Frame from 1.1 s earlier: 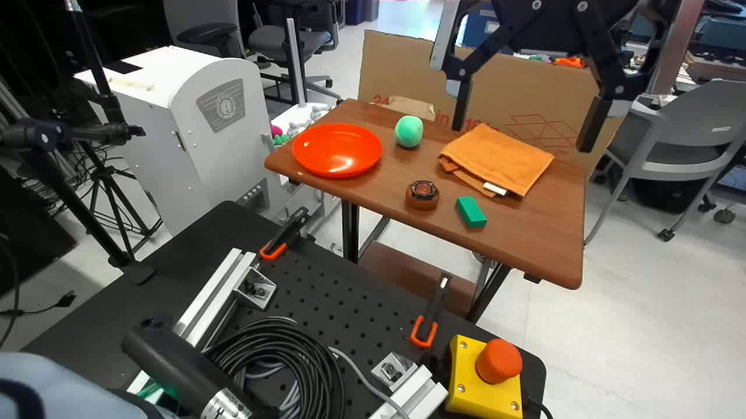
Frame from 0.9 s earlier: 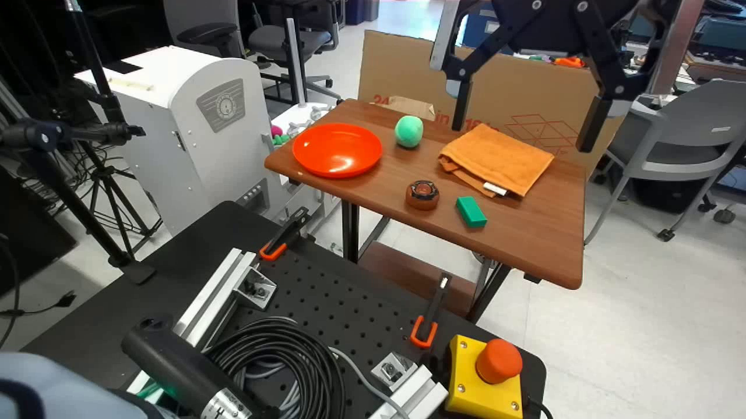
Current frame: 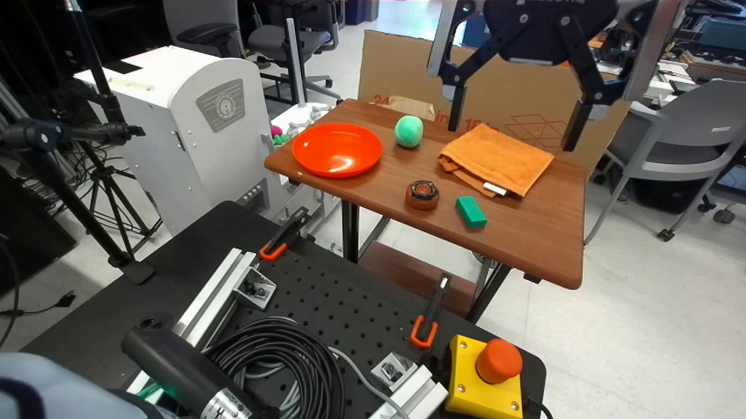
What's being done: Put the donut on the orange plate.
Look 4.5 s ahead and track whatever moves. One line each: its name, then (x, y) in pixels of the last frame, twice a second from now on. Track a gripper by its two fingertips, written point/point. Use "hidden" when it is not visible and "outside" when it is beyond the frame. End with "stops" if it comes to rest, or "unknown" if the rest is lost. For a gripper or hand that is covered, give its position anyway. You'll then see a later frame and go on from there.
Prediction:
chocolate donut: (422, 194) (422, 194) (422, 194) (422, 194) (422, 194) (395, 175) (368, 156) (347, 142) (352, 149) (357, 156)
gripper: (562, 148)/(459, 131) (478, 155)/(412, 142) (459, 183)/(407, 171) (452, 198)/(406, 186) (437, 203)/(405, 195) (417, 188)/(386, 179) (369, 153)/(338, 144) (361, 154)/(333, 146) (374, 161)/(345, 155) (368, 160)/(325, 153)

